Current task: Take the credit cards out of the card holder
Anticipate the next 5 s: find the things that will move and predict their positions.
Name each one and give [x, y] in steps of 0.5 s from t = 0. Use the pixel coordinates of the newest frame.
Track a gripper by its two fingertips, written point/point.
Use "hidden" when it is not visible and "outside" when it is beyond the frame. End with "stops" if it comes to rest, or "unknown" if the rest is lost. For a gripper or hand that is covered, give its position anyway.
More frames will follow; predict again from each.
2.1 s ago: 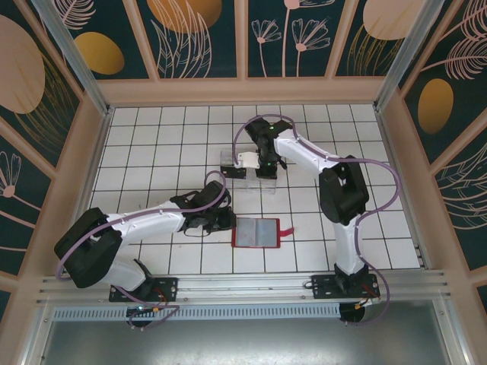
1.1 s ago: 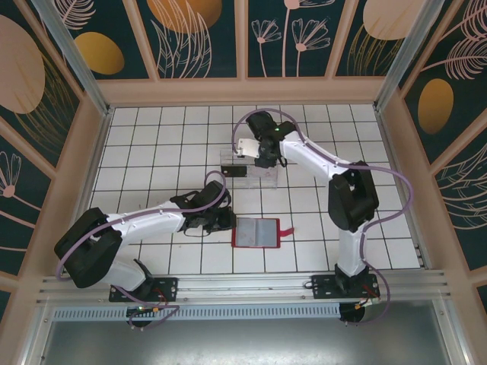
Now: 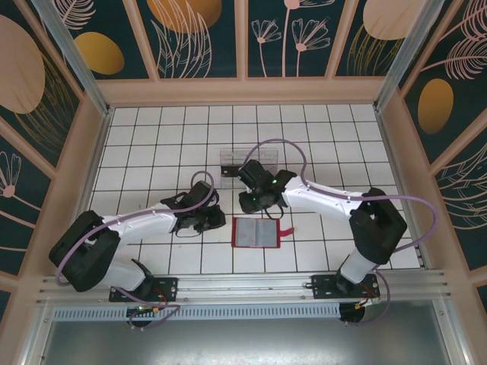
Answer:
robot's left gripper: [222, 221]/[224, 220] [221, 220]/[224, 219] [221, 220]/[224, 219] [222, 219]/[224, 218] [222, 219]/[225, 218] [222, 220]/[225, 219] [226, 217]/[229, 217] [233, 223]/[236, 223] [235, 229]/[238, 228] stops
robot's right gripper: [243, 203]/[248, 201] [240, 229]/[248, 224] [236, 231]/[246, 226] [233, 232]/[245, 226] [236, 230]/[243, 227] [243, 228]/[251, 224] [262, 229]/[272, 226] [268, 215]/[277, 215] [252, 223]/[255, 223] [252, 231]/[254, 231] [251, 231]/[253, 231]

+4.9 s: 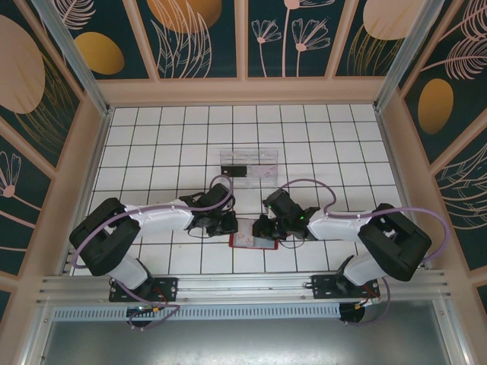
pale pink credit card: [244, 233] [244, 233] [244, 233] [244, 233] [245, 233] [245, 233] [247, 232] [249, 232] [252, 232] [255, 233] [258, 233]

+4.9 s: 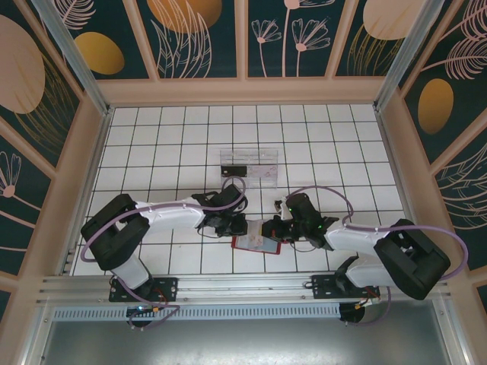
pale pink credit card: [256, 233] [269, 229] [274, 198] [271, 190] [272, 181] [267, 174] [264, 172] stops
robot's left gripper: [243, 231]/[246, 231] [242, 230]/[245, 230] [240, 221]/[244, 221] [239, 216]/[242, 216] [239, 214]/[242, 213] [225, 216]/[228, 215] [223, 217]/[226, 216] [223, 216]/[226, 216] [224, 216]/[227, 216] [224, 217]/[227, 217] [226, 228]/[229, 228]
robot's right gripper: [258, 230]/[258, 230] [270, 225]/[270, 225] [275, 193]/[275, 193] [268, 189]/[268, 188] [271, 175]/[271, 174] [265, 162]/[265, 162] [264, 165]/[264, 165] [261, 169]/[261, 167] [262, 161]/[262, 158] [257, 153]/[259, 150] [249, 196]/[252, 194]

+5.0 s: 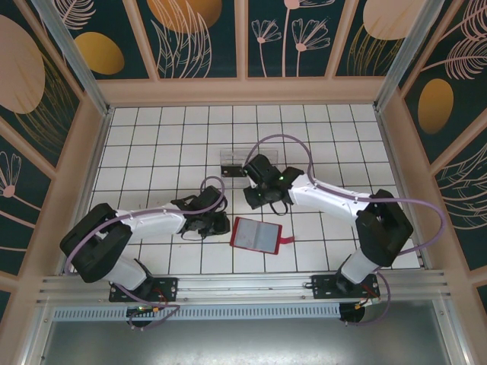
robot's left gripper: [226, 228]/[229, 227] [232, 232]/[235, 232] [233, 236]/[236, 236] [230, 237]/[233, 237] [222, 235]/[224, 235] [215, 234]/[217, 234] [220, 234]/[222, 234] [236, 229]/[238, 229] [248, 236]/[248, 236] stops
robot's right gripper: [249, 195]/[252, 194] [252, 205]/[256, 204] [241, 224]/[252, 220] [241, 229]/[255, 225] [242, 231]/[256, 226] [242, 232]/[257, 227] [247, 232]/[263, 227] [259, 234]/[273, 231] [264, 233]/[279, 230] [278, 226]/[293, 226] [275, 220]/[287, 222]

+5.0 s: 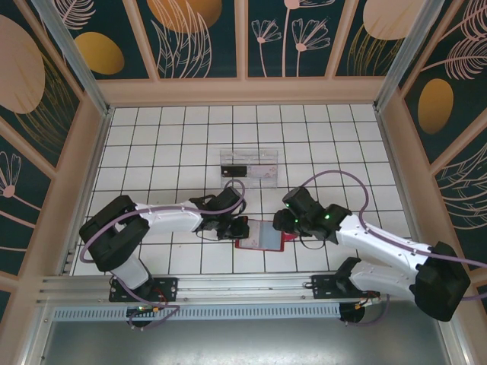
robot's right gripper: [275, 220]/[287, 222] [257, 222]/[263, 223] [257, 230]/[260, 230] [258, 232]/[260, 232] [257, 231]/[259, 232] [257, 232]/[258, 232] [256, 233]/[258, 234] [253, 231]/[255, 232] [256, 232]/[257, 232] [262, 232]/[263, 233] [258, 232]/[259, 233]

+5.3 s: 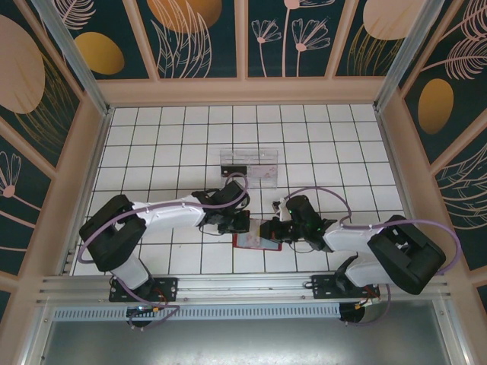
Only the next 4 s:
pale pink credit card: [254, 232] [255, 232] [266, 230] [270, 211] [274, 194] [277, 185] [272, 177] [265, 171] [264, 172]
robot's left gripper: [248, 228]/[248, 228] [247, 232]/[247, 232] [246, 231]/[247, 231] [244, 230]/[246, 230] [245, 216]/[249, 216] [234, 212]/[238, 211] [232, 208]/[235, 208] stops
robot's right gripper: [256, 231]/[257, 231] [256, 231]/[257, 231] [267, 228]/[267, 228] [280, 215]/[281, 215] [275, 192]/[275, 192] [275, 181]/[275, 181] [271, 173]/[271, 173] [265, 164]/[265, 164] [265, 166]/[265, 166]

